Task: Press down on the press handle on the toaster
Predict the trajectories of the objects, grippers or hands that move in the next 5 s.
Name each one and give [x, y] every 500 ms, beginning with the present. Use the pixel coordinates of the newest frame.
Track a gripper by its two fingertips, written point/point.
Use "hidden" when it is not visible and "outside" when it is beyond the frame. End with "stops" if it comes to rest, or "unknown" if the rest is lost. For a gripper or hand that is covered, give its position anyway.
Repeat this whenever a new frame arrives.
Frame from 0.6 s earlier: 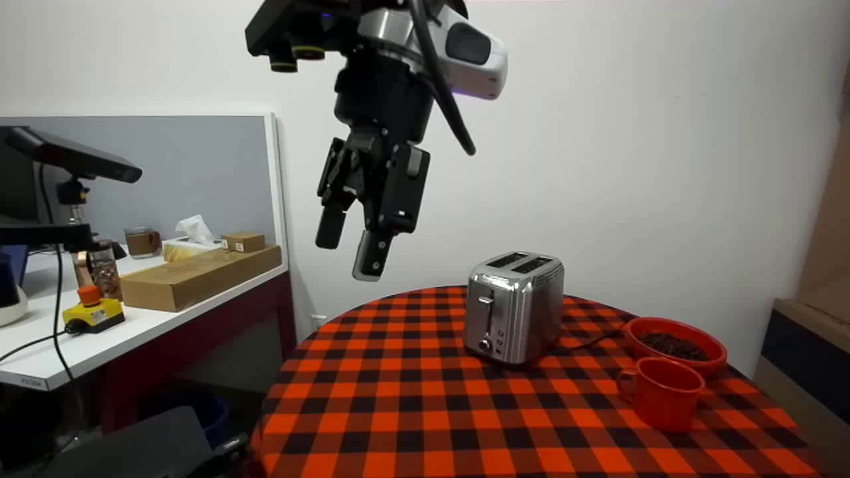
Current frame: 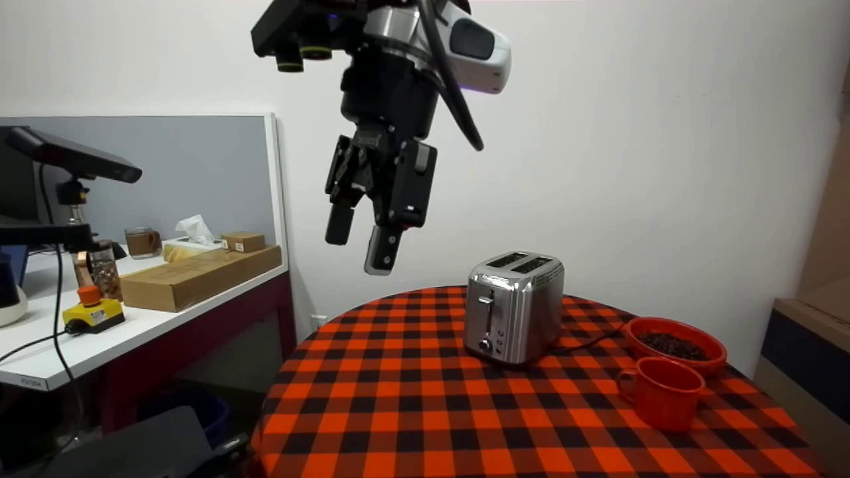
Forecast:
toaster press handle: [485, 300] [485, 300] [485, 300] [485, 300] [485, 300] [487, 300] [487, 313] [487, 329] stops
gripper: [378, 276]/[339, 249] [472, 224]/[426, 214] [501, 234]/[471, 232] [496, 258]/[493, 258] [491, 275]/[489, 275] [496, 287]/[495, 287] [490, 308]/[489, 308] [488, 326]/[487, 326] [488, 328]/[482, 327] [518, 316]/[486, 312] [468, 317]/[419, 300]

